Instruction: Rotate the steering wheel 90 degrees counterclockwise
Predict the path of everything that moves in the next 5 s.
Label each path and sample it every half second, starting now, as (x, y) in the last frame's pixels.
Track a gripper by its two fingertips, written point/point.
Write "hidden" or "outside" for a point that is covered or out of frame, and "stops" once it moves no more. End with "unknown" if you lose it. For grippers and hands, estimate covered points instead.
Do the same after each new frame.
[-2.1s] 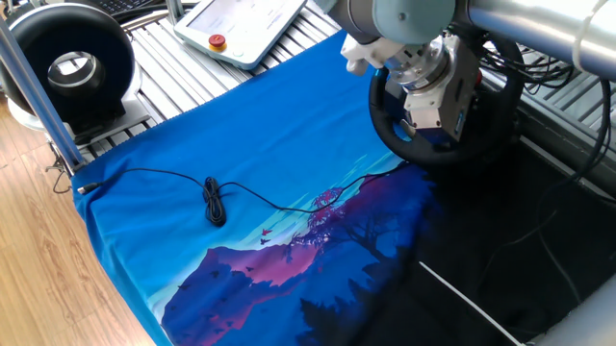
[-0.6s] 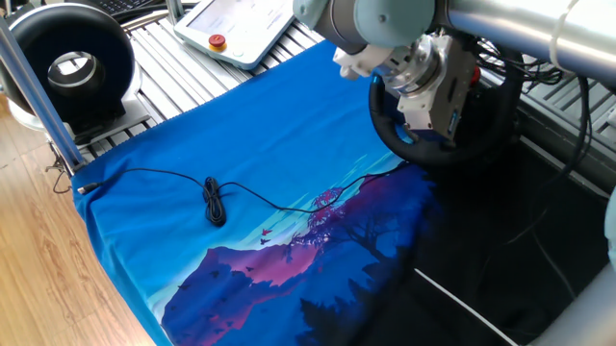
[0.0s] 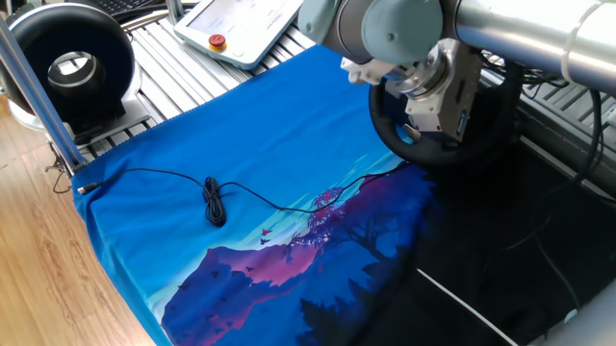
robot gripper: (459, 127)/(473, 83) (463, 120)/(473, 76) (464, 113)/(472, 69) (459, 101)/(465, 58) (456, 103)/(464, 59) (462, 110)/(469, 66) (467, 115)/(472, 70) (475, 117)/(478, 73) (483, 116)/(484, 72) (486, 110)/(486, 66) (486, 108)/(486, 63)

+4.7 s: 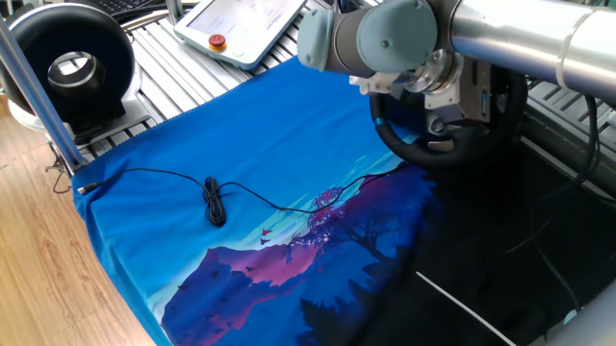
robot gripper: (487, 108)/(487, 63) (484, 107)/(483, 63) (478, 107)/(477, 63) (476, 107)/(474, 64) (475, 101)/(469, 60) (473, 96)/(463, 56) (472, 90)/(458, 52) (470, 84)/(452, 48) (469, 78)/(446, 44) (468, 73)/(442, 40) (468, 73)/(442, 40)

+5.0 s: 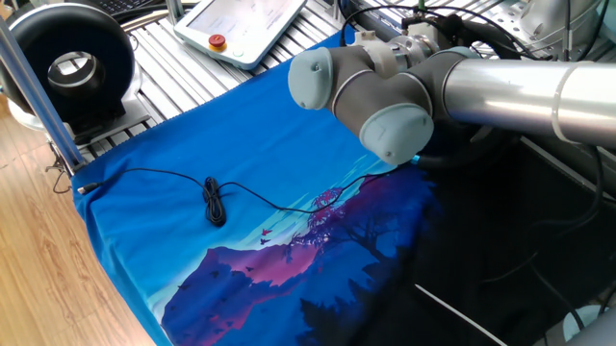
black steering wheel: (447, 93) (447, 93) (450, 95) (458, 101) stops
robot gripper: (468, 73)/(442, 40) (471, 91)/(465, 52) (485, 129)/(499, 84) (492, 126)/(505, 81) (481, 120)/(493, 76) (474, 121)/(485, 77) (480, 127)/(489, 83) (454, 122)/(467, 78) (417, 110)/(429, 67) (411, 89)/(420, 49) (414, 68)/(417, 31)

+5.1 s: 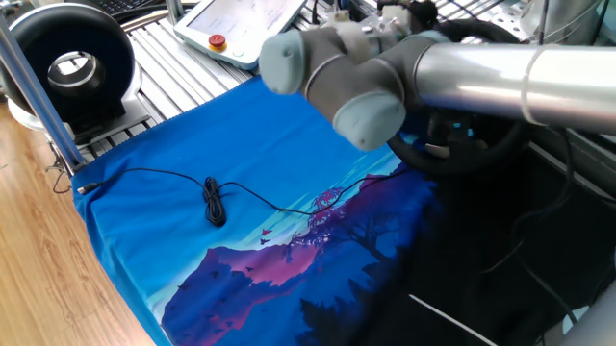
robot gripper: (415, 63)/(416, 27) (421, 89)/(427, 47) (453, 94)/(452, 52) (457, 92)/(453, 50) (461, 89)/(454, 48) (457, 83)/(447, 43) (450, 75)/(438, 36) (445, 69)/(431, 31) (440, 73)/(430, 34) (434, 68)/(430, 30) (419, 68)/(428, 29)

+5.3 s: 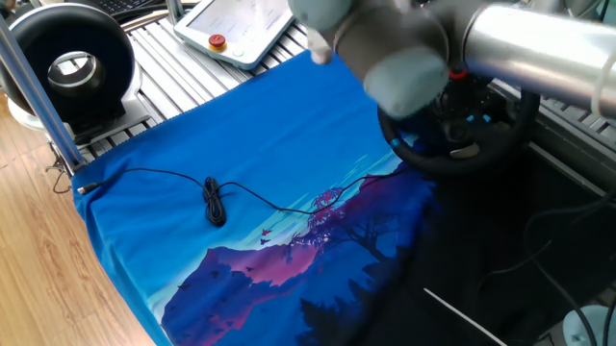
robot gripper: (407, 85)/(423, 43) (403, 125)/(421, 81) (414, 153)/(432, 109) (414, 157)/(433, 114) (398, 152)/(420, 110) (390, 144)/(413, 102) (389, 141)/(413, 99) (411, 146)/(434, 103) (439, 148)/(461, 105) (453, 148)/(474, 106) (448, 148)/(468, 106)

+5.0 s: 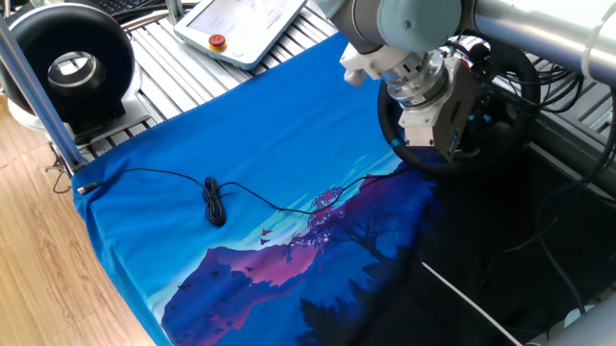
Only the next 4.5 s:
robot gripper: (448, 148)/(468, 106) (446, 148)/(467, 106) (453, 148)/(473, 106) (460, 147)/(480, 105) (463, 146)/(483, 104) (466, 145)/(485, 102) (469, 143)/(488, 100) (473, 140)/(490, 98) (418, 137)/(447, 96) (365, 117)/(402, 79)

